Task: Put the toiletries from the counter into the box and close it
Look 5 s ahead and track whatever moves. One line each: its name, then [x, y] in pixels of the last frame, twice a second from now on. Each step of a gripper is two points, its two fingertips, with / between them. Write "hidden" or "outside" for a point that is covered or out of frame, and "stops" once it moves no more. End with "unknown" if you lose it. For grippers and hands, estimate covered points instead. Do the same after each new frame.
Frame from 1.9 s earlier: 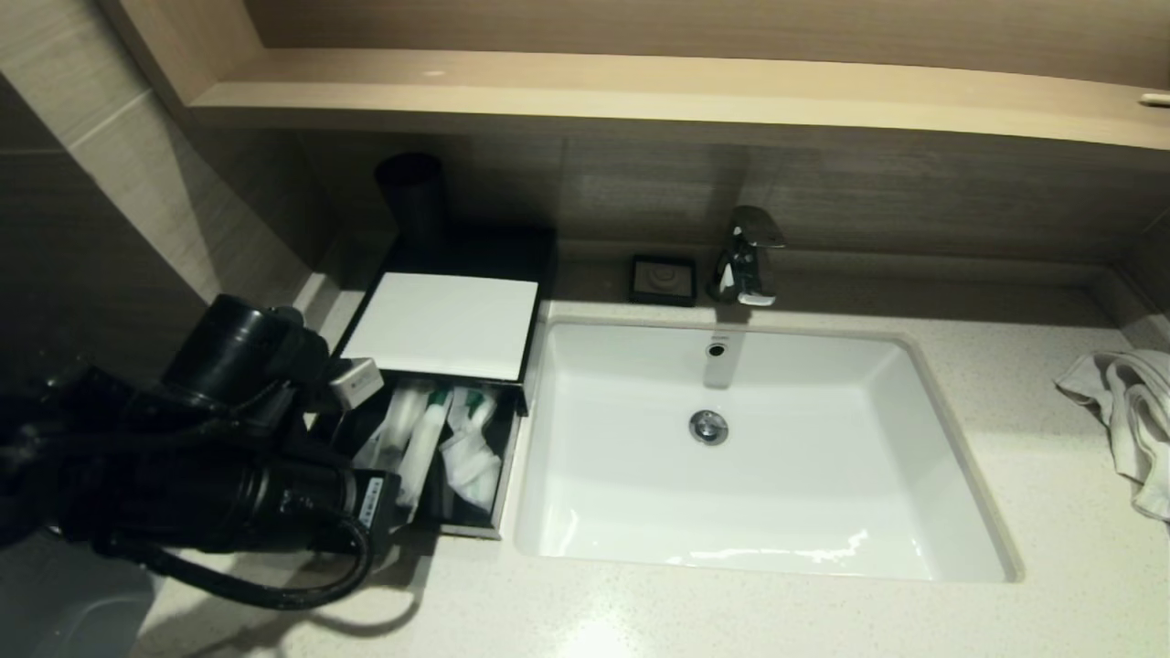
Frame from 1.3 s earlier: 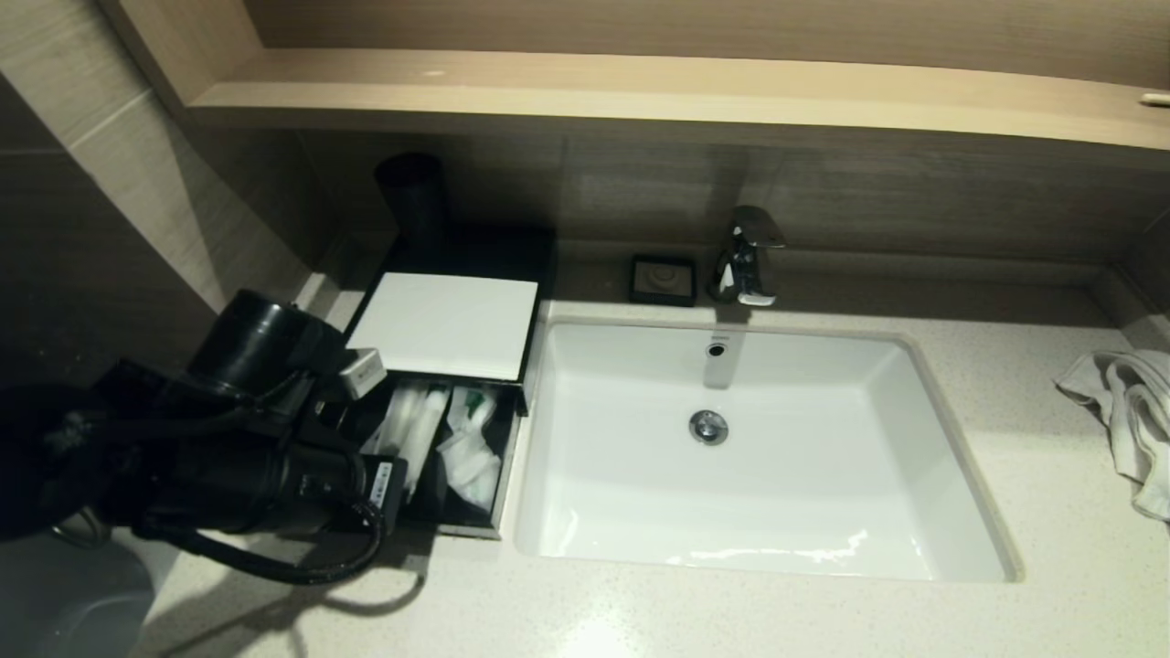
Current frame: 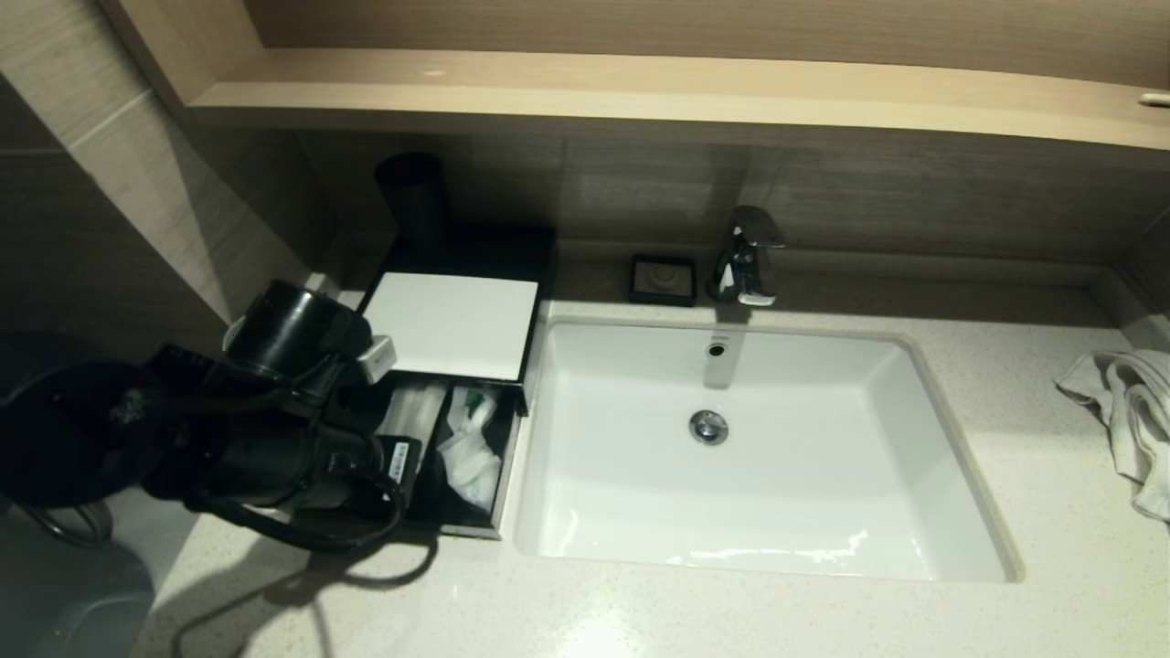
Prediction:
robot's left gripper: [402, 475]/[405, 476] [404, 465]/[407, 465] [389, 459]/[426, 463] [366, 443]/[441, 450] [341, 412]/[436, 417] [325, 399]/[360, 399] [302, 407]/[305, 407] [274, 487]/[277, 487] [268, 540]/[271, 541] [277, 551]/[280, 552] [293, 543]/[296, 543]

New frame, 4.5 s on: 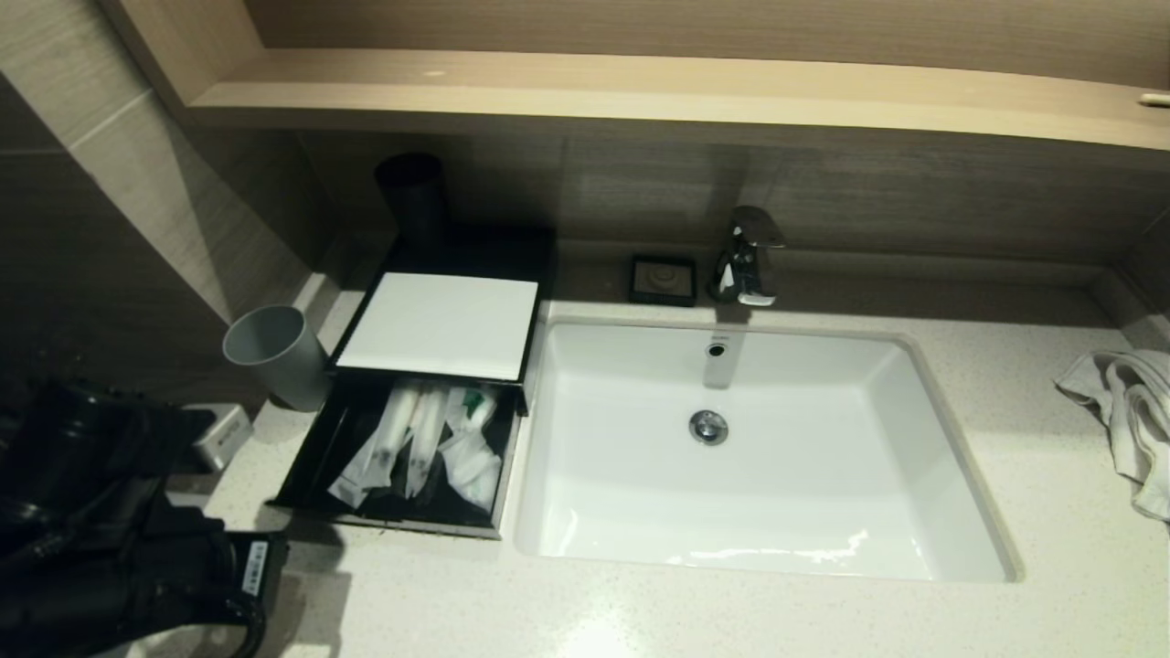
slim wrapped toiletry packet: [424, 440] [424, 440] [424, 440] [424, 440] [424, 440] [424, 440] [427, 430] [430, 420] [433, 406] [436, 397] [438, 391]
black box drawer: [406, 448] [406, 448] [406, 448] [406, 448] [406, 448] [406, 448] [409, 437] [411, 425] [415, 411] [417, 403] [420, 396]
crinkled white toiletry packet: [470, 450] [470, 450] [470, 450] [470, 450] [470, 450] [470, 450] [472, 440] [474, 429] [477, 415] [478, 406] [479, 400]
robot's left gripper: [276, 551]/[279, 551] [292, 543]/[295, 543] [309, 542]/[312, 542] [324, 542]/[326, 542] [329, 537]/[332, 537] [334, 536]/[336, 536] [349, 513]/[352, 513] [358, 494]/[360, 494] [368, 477]/[371, 477] [375, 461]/[378, 461] [381, 452]/[383, 452]

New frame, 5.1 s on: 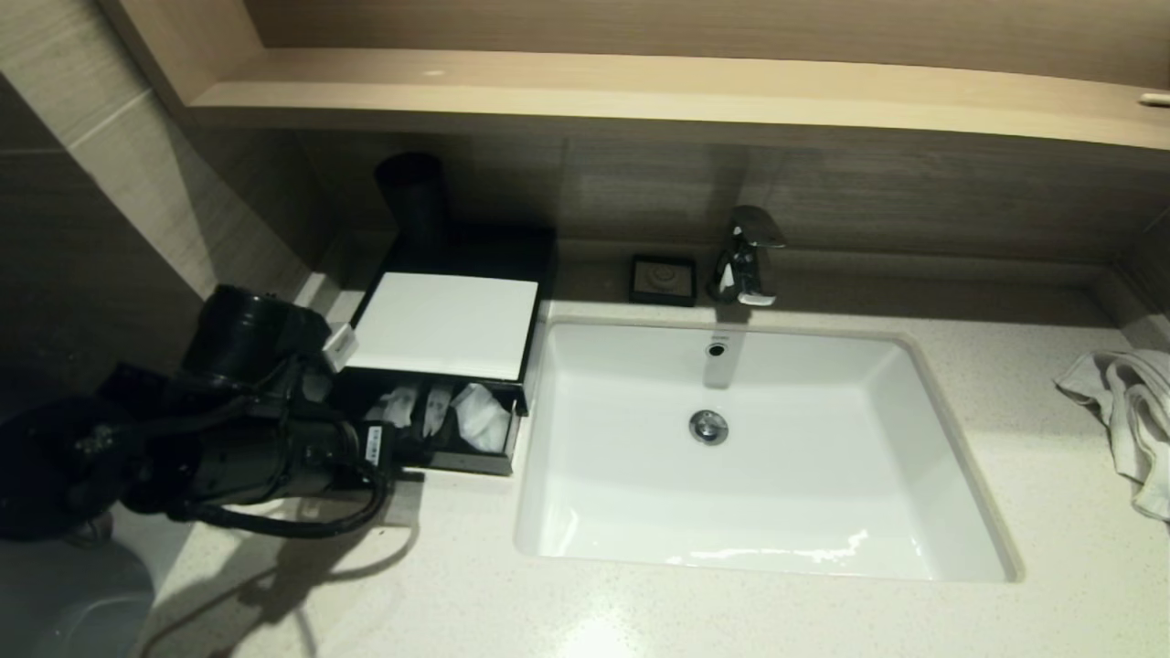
robot's left gripper: [378, 450]/[381, 450] [372, 424]/[375, 424] [428, 405]/[431, 405] [461, 404]/[464, 404] [482, 409]/[484, 409] [496, 419]/[498, 419] [494, 416]/[496, 416] [493, 415]/[495, 415] [490, 410]/[492, 410] [481, 389]/[484, 389] [473, 391]/[475, 391]

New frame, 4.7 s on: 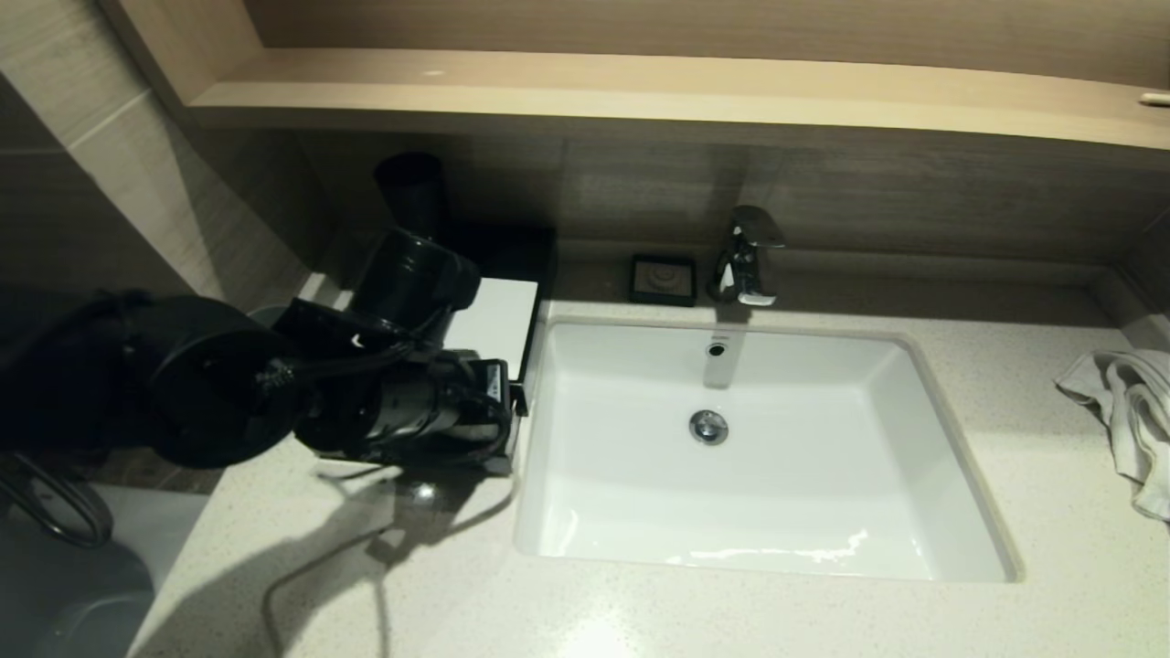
robot's left gripper: [479, 390]/[481, 390] [474, 393]/[477, 393] [478, 403]/[480, 403] [479, 408]/[482, 408] [470, 384]/[472, 384] [463, 389]/[465, 389] [458, 388]/[460, 388] [457, 389]/[460, 389] [452, 394]/[454, 394] [447, 390]/[449, 390] [443, 399]/[446, 398]

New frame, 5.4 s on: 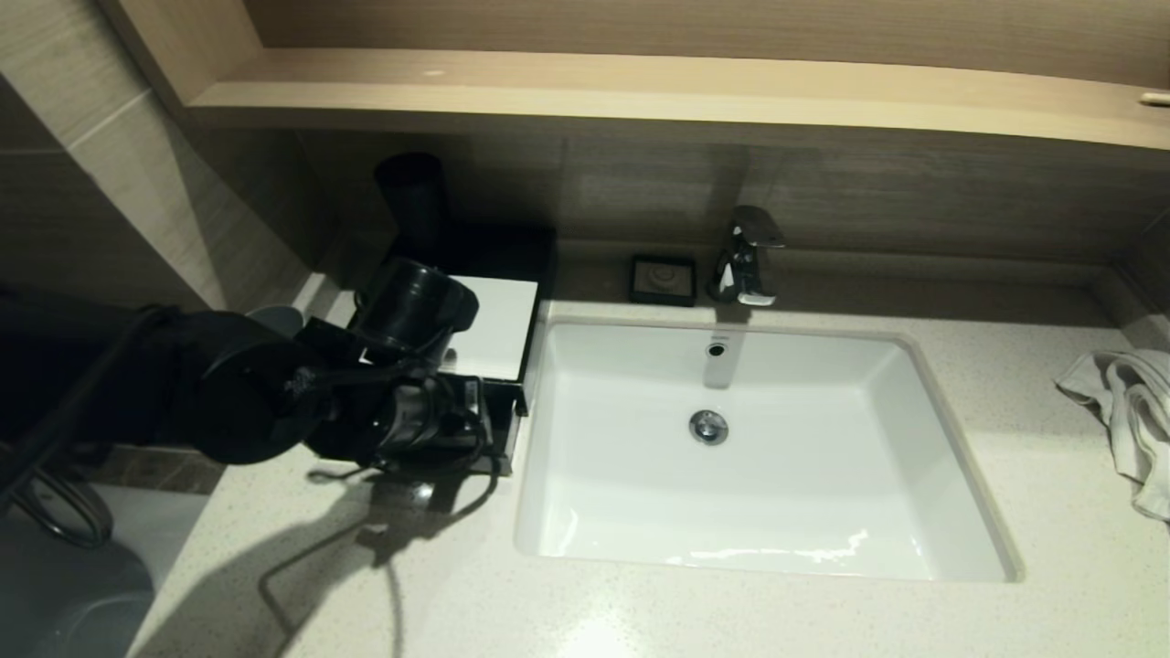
black box drawer: [420, 395] [420, 395] [420, 395] [420, 395] [420, 395] [420, 395] [422, 388] [425, 379] [428, 369] stops
crinkled white toiletry packet: [477, 400] [477, 400] [477, 400] [477, 400] [477, 400] [477, 400] [479, 394] [482, 384] [484, 375] [484, 375] hidden
robot's left gripper: [443, 405]/[445, 404] [445, 403]/[448, 403] [437, 381]/[439, 381] [425, 403]/[427, 403] [424, 472]/[427, 472] [439, 472]/[442, 472] [449, 454]/[452, 454] [452, 433]/[455, 433] [454, 423]/[456, 423] [441, 389]/[443, 389] [453, 391]/[455, 391]

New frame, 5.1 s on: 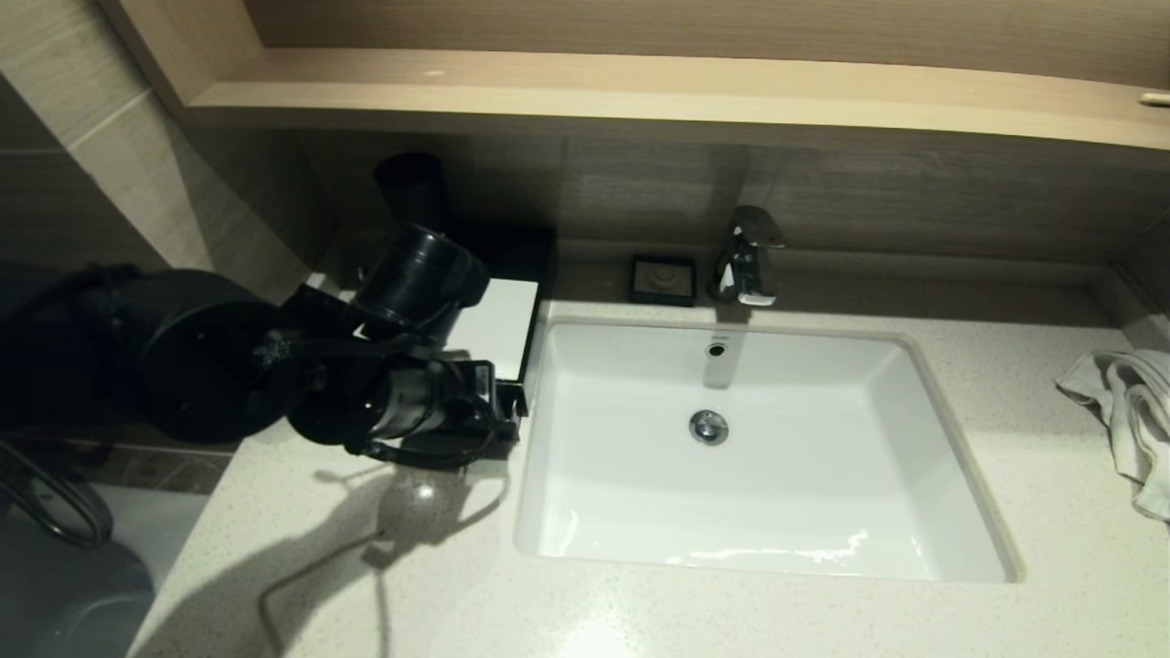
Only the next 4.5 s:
robot's left gripper: [454, 393]/[457, 393] [454, 399]/[456, 399] [450, 398]/[453, 398] [453, 402]/[455, 402] [457, 401]/[459, 401] [455, 392]/[457, 392] [457, 388]/[460, 388] [456, 382]/[459, 382] [451, 364]/[453, 364] [453, 365]/[455, 364]

